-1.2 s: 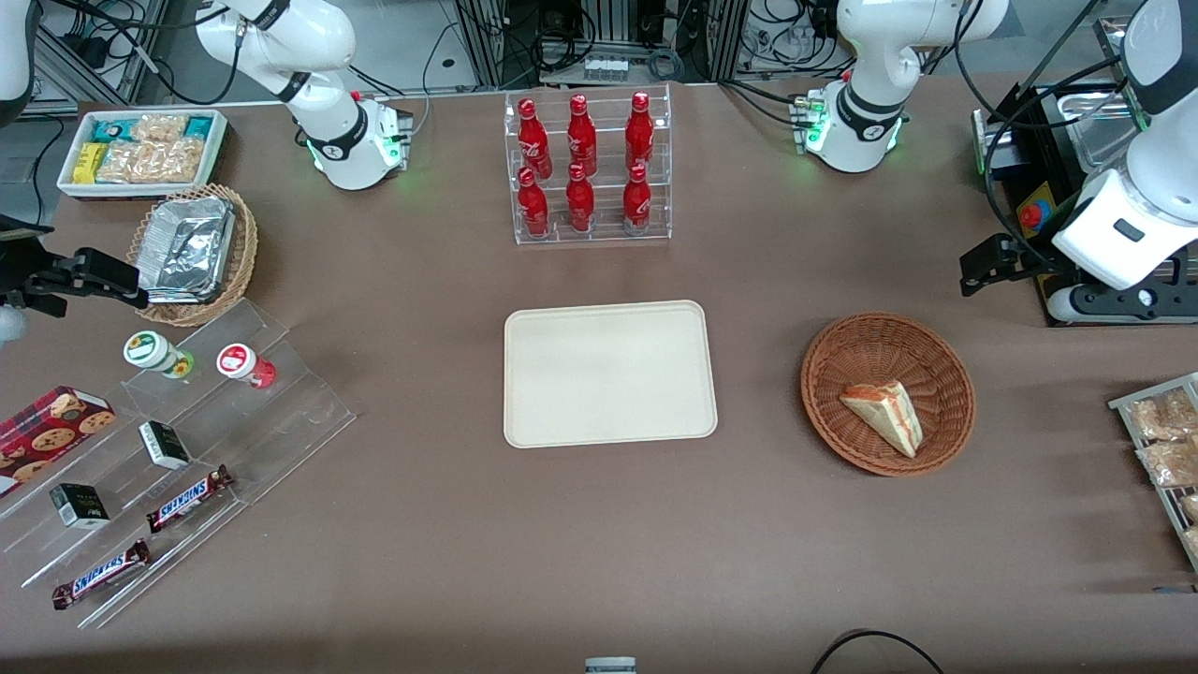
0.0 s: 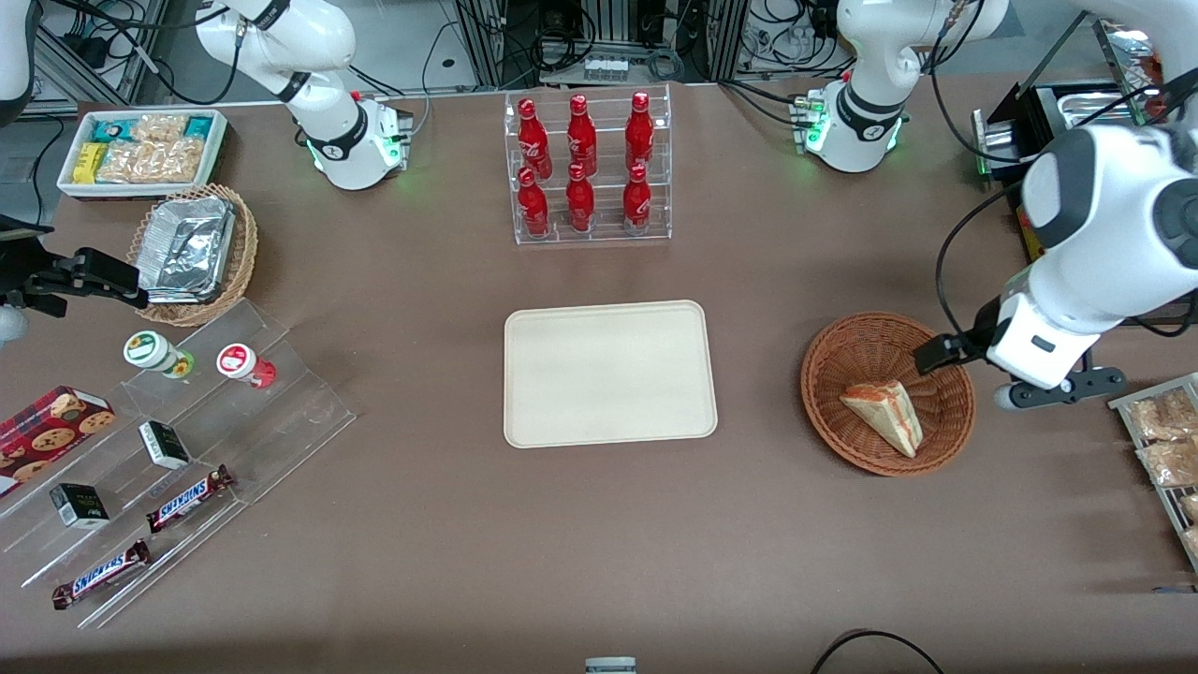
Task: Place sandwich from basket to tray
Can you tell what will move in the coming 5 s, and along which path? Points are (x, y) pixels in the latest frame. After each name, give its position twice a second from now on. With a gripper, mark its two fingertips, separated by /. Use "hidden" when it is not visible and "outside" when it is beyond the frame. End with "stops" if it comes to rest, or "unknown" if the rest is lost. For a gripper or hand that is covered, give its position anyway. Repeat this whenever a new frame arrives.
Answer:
triangular sandwich: (885, 414) (885, 414) (885, 414) (885, 414) (885, 414) (884, 417) (896, 412) (849, 395) (742, 398) (640, 402) (606, 398)
gripper: (923, 368)/(984, 356) (898, 392)/(947, 371) (882, 406)/(924, 381) (873, 411)/(913, 386) (870, 415)/(909, 390) (878, 412)/(896, 401) (896, 401)/(904, 397) (855, 380)/(865, 377) (733, 378)/(743, 376) (623, 372)/(632, 371) (600, 373)/(608, 374)

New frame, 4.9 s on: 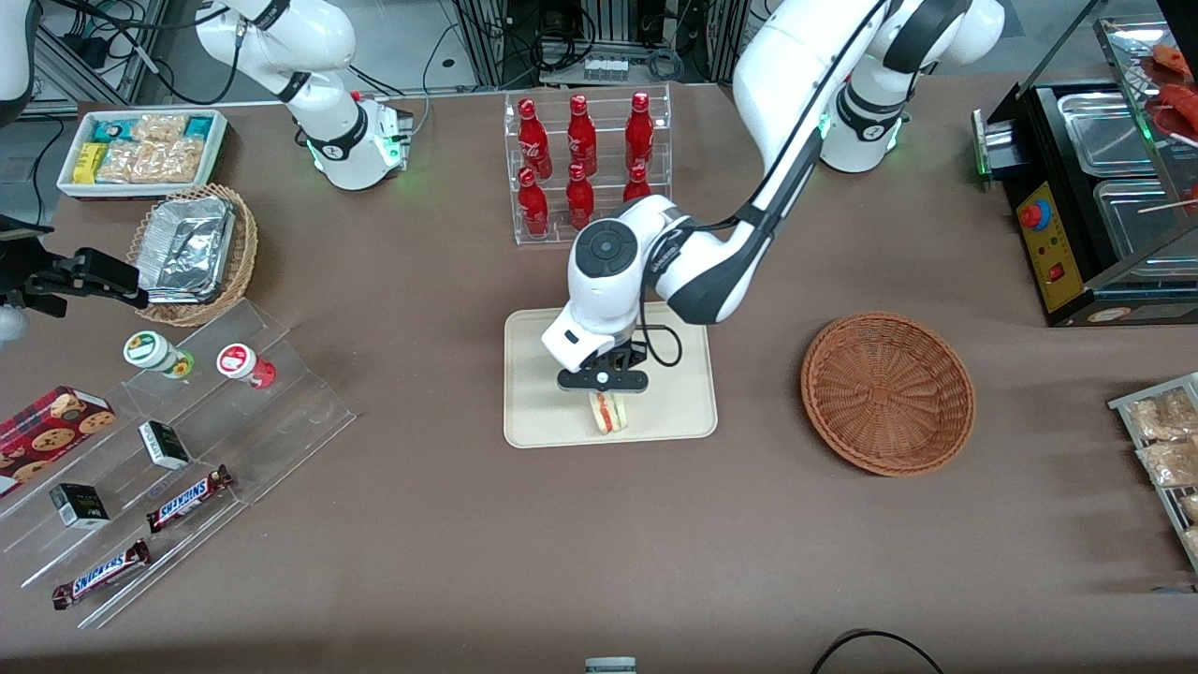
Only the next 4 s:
gripper: (600, 373)/(608, 373) (596, 371)/(604, 372) (596, 367)/(614, 369) (580, 360)/(630, 364) (613, 352)/(670, 350) (741, 360)/(805, 345) (879, 345)/(951, 333) (960, 319)/(1036, 314) (971, 288)/(1045, 287)

